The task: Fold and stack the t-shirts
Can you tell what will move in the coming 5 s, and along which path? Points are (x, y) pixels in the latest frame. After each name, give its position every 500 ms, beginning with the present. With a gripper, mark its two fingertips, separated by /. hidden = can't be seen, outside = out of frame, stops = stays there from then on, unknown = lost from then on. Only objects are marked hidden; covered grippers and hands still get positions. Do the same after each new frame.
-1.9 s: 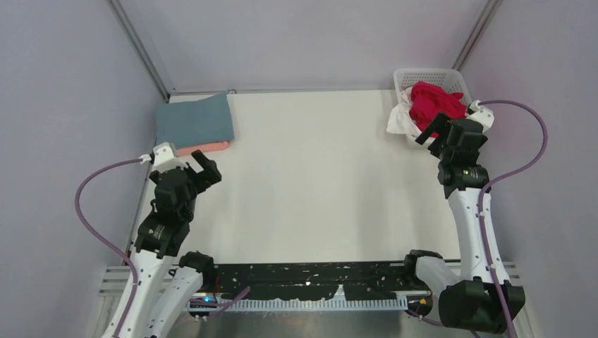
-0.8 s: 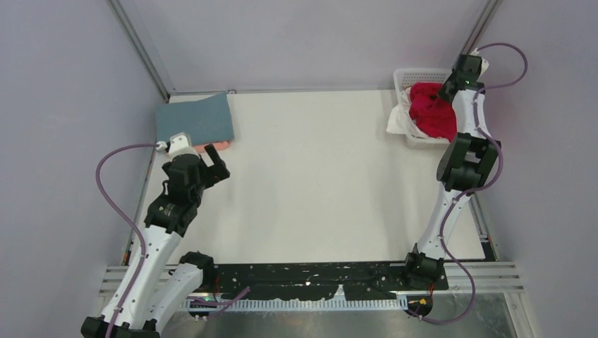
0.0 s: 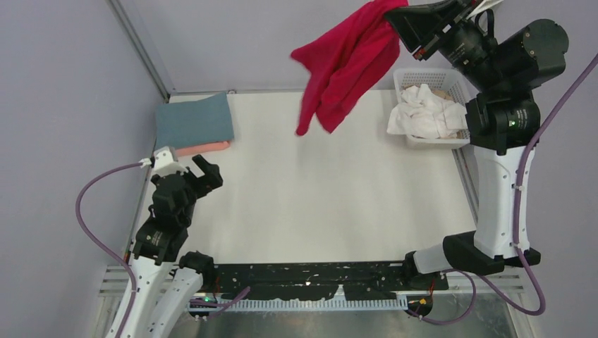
red t-shirt: (349, 62) (347, 161) (347, 203) (347, 202) (349, 201) (343, 195) (354, 197) (356, 198) (357, 194) (338, 168) (308, 132)
robot's left gripper: (189, 177)/(216, 165) (191, 189)/(218, 176) (211, 194)/(237, 183) (216, 198)/(240, 186) (213, 199)/(237, 187) (217, 198)/(241, 187) (280, 215)/(303, 217) (313, 222)/(328, 224) (323, 220)/(324, 220) (253, 137)/(254, 136) (183, 101)/(185, 101)
robot's right gripper: (388, 8)/(390, 7) (368, 153)/(385, 156) (344, 188)/(369, 181) (322, 240)/(337, 228) (336, 226)/(336, 225) (321, 156)/(322, 156) (398, 163)/(398, 163) (398, 174)/(398, 174) (399, 172)/(399, 172) (421, 123)/(422, 123) (455, 91)/(456, 90)

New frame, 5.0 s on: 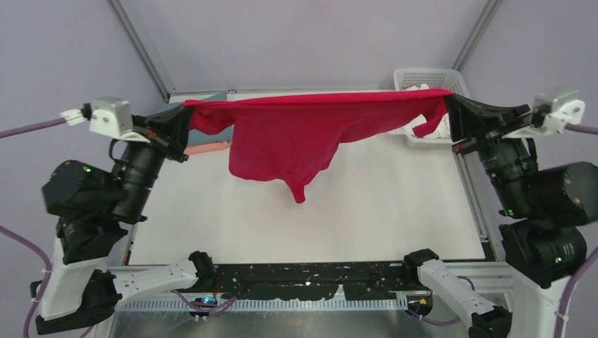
red t-shirt: (306, 128) (327, 166) (320, 180) (316, 189) (316, 189) (315, 201) (314, 211) stops
robot's left gripper: (189, 103)/(191, 103) (190, 80)/(191, 81) (255, 103)/(271, 107) (241, 128)/(269, 127) (258, 197)/(283, 194) (259, 224)/(283, 219) (251, 233)/(277, 229) (255, 157)/(280, 150) (246, 140)/(270, 132) (246, 146)/(267, 137) (263, 153)/(272, 148)
robot's right gripper: (450, 89)/(451, 88) (461, 93)/(462, 93) (381, 113)/(396, 114) (366, 130)/(394, 133) (354, 185)/(378, 188) (350, 198)/(373, 200) (359, 211)/(385, 212) (357, 169)/(382, 169) (369, 171)/(394, 172) (371, 173)/(396, 174) (370, 175)/(395, 176)

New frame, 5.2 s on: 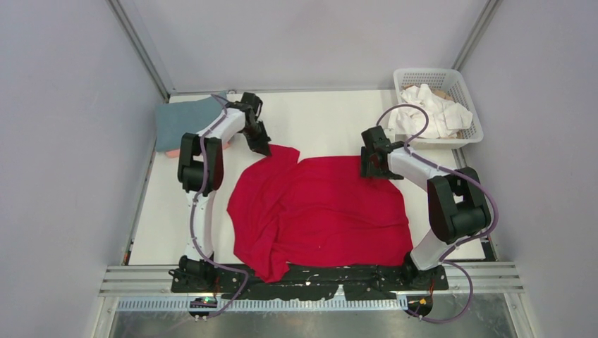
red t-shirt: (314, 212) (314, 212) (314, 211) (311, 190) (286, 145) (279, 175) (302, 212) (313, 212) (310, 205) stops
robot's left gripper: (270, 155)/(271, 154) (266, 157)/(266, 157) (262, 151)/(263, 150) (244, 115)/(245, 115) (164, 95)/(165, 95) (99, 136)/(100, 137) (221, 119)/(222, 119) (256, 121)/(257, 121) (241, 127)/(265, 120) (254, 161)/(276, 152) (252, 166)/(274, 157)
robot's right gripper: (369, 176)/(394, 177) (371, 176)/(387, 177) (376, 181)/(377, 181) (391, 142)/(392, 142) (441, 99)/(442, 99) (489, 131)/(490, 131) (415, 139)/(416, 139) (385, 152)/(388, 152) (373, 128)/(398, 132) (355, 151)/(377, 156) (348, 116)/(367, 125)

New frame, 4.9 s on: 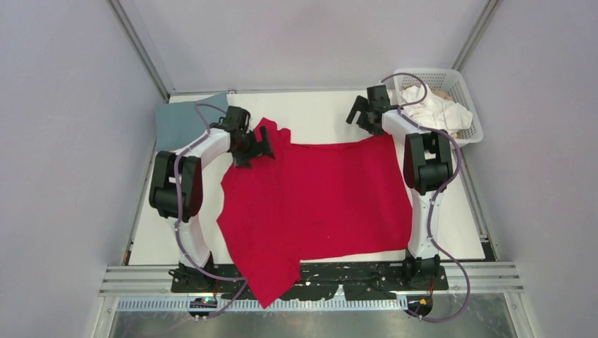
red t-shirt: (310, 204) (310, 204) (311, 196) (309, 178) (308, 173) (308, 173) (308, 173) (308, 173) (308, 173) (308, 173) (308, 178)
robot's left gripper: (252, 166)/(274, 157) (252, 178)/(275, 169) (260, 183)/(281, 172) (258, 158)/(279, 147) (252, 195)/(278, 189) (248, 258)/(270, 253) (256, 256)/(269, 255) (263, 258)/(264, 258) (259, 255)/(260, 255) (258, 254)/(259, 254) (249, 259)/(249, 259)
robot's right gripper: (349, 122)/(369, 131) (353, 143)/(376, 151) (356, 175)/(379, 182) (352, 152)/(374, 159) (353, 157)/(378, 163) (373, 179)/(399, 187) (380, 184)/(405, 194) (389, 190)/(414, 202) (402, 210)/(416, 220) (404, 205)/(409, 210) (406, 209)/(407, 210)

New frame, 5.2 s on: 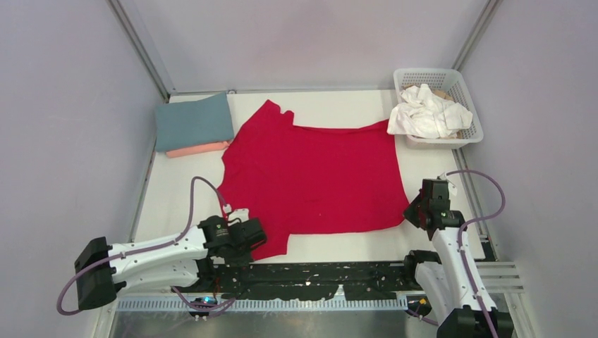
red t-shirt: (307, 181) (308, 177) (309, 167) (307, 161) (307, 160) (307, 160) (307, 160) (307, 161) (310, 171) (313, 193) (309, 207)
robot's left gripper: (245, 263)/(246, 263) (259, 233)/(260, 233) (259, 184)/(260, 184) (253, 163)/(254, 163) (248, 157)/(260, 153) (248, 170)/(272, 160) (249, 184)/(272, 173) (255, 184)/(277, 173) (255, 195)/(277, 184) (255, 227)/(277, 216) (248, 238)/(270, 225)
robot's right gripper: (405, 214)/(406, 215) (404, 211)/(405, 212) (403, 179)/(404, 180) (401, 170)/(402, 170) (397, 165)/(408, 172) (375, 166)/(397, 175) (363, 153)/(385, 160) (360, 170)/(384, 177) (360, 187)/(383, 193) (363, 218)/(388, 224) (366, 232)/(390, 242)

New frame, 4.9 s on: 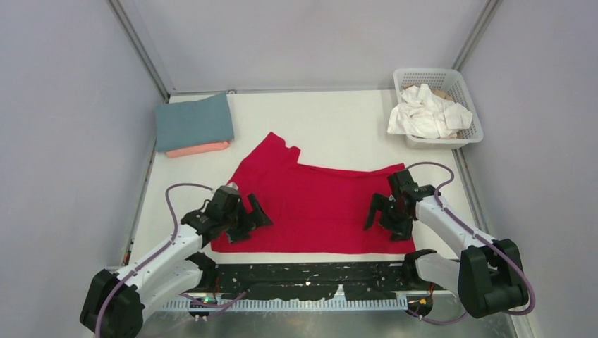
robot's left gripper: (249, 237)/(270, 224) (248, 247)/(268, 232) (241, 214)/(266, 202) (251, 143)/(274, 134) (255, 140)/(276, 131) (268, 148)/(283, 139) (274, 154)/(275, 154) (269, 146)/(270, 146) (266, 147)/(267, 147) stops
robot's right gripper: (365, 229)/(389, 239) (369, 233)/(395, 243) (373, 191)/(399, 199) (376, 180)/(402, 188) (374, 178)/(400, 187) (375, 177)/(401, 185) (378, 176)/(403, 185) (382, 166)/(407, 175) (388, 160)/(406, 167) (396, 167)/(403, 170) (400, 167)/(401, 168)

